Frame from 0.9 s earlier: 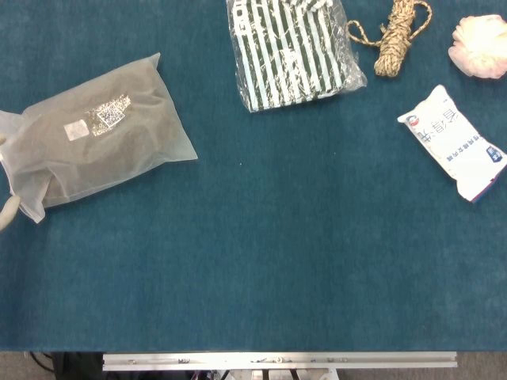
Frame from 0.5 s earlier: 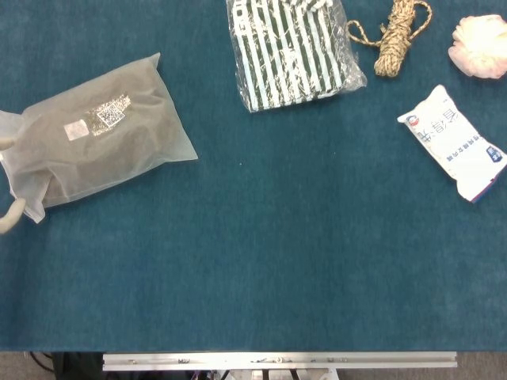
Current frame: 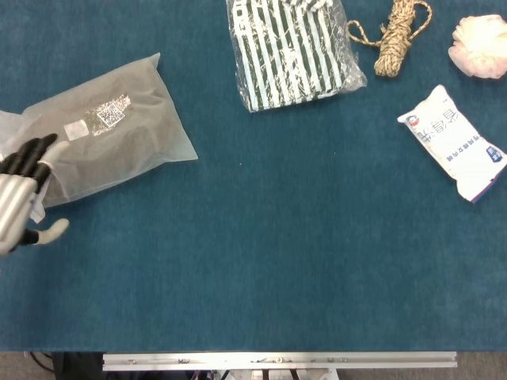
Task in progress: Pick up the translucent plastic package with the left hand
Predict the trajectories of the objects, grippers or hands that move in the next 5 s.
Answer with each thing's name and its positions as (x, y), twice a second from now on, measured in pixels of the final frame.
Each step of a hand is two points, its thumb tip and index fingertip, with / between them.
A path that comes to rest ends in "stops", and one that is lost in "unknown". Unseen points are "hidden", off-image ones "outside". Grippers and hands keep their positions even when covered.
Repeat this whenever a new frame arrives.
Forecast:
translucent plastic package: (95, 135) (95, 135) (93, 134) (77, 125) (76, 125) (77, 124) (83, 120) (101, 125) (140, 129) (189, 143) (225, 154)
left robot hand: (66, 222)/(67, 144) (104, 219)/(116, 148) (108, 205)/(116, 138) (92, 181)/(90, 125) (88, 185)/(84, 118) (83, 183)/(77, 114) (81, 165)/(77, 119) (87, 156)/(79, 110) (121, 161)/(117, 108) (166, 176)/(168, 118) (203, 188)/(206, 127)
right robot hand: outside outside outside outside outside outside outside outside outside (366, 164)/(342, 77) (328, 163)/(298, 75)

